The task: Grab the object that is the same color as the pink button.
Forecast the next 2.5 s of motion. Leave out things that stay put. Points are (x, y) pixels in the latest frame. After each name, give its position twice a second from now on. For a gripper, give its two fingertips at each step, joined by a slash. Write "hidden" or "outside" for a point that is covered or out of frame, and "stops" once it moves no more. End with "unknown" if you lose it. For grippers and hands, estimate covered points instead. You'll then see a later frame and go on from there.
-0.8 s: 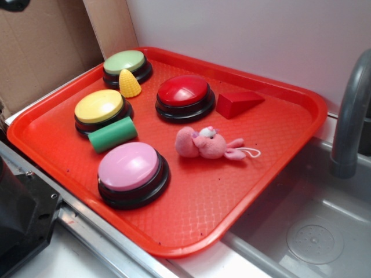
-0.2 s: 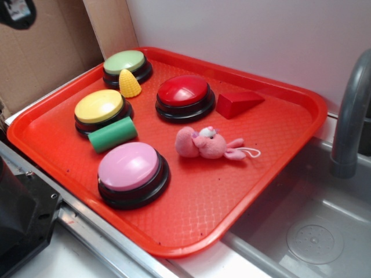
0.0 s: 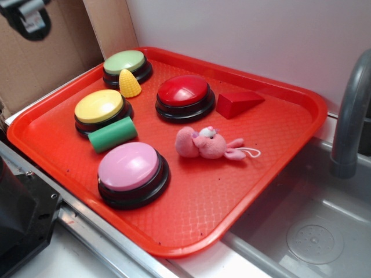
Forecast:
pink plush bunny: (207, 144) (207, 144) (207, 144) (204, 140) (190, 124) (137, 42)
robot's right gripper: (18, 9)/(38, 23) (116, 41)/(129, 67) (187, 104)/(197, 135) (209, 130)/(215, 157) (192, 116)/(202, 133) (138, 42)/(157, 45)

